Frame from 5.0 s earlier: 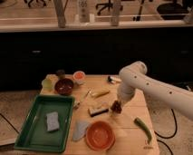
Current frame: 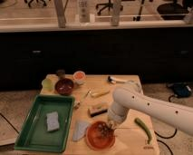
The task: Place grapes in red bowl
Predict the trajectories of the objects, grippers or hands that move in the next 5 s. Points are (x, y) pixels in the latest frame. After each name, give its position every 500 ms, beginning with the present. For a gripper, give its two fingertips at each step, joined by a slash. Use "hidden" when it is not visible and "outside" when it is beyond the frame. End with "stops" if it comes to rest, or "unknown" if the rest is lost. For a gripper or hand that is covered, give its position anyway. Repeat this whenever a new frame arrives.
bunch of dark grapes: (105, 131) (105, 131) (104, 131) (104, 132) (104, 132) (104, 132) (105, 133) (105, 133) (103, 134) (102, 136) (102, 137)
robot's right gripper: (111, 128)/(110, 127) (111, 129)/(109, 128) (110, 129)/(109, 128) (110, 130)/(108, 129) (110, 130)/(108, 129) (111, 131)/(108, 129) (112, 132)/(107, 129) (114, 133)/(105, 127) (119, 135)/(98, 123) (118, 135)/(96, 123) (118, 135)/(96, 123)

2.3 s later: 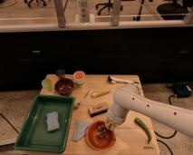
bunch of dark grapes: (103, 132) (105, 133) (105, 133) (103, 133) (102, 136) stops
robot's right gripper: (110, 130)/(108, 129) (112, 131)/(107, 129) (113, 131)/(107, 128) (117, 135)/(100, 125) (119, 135)/(97, 123) (118, 135)/(96, 123) (118, 133)/(96, 122) stops

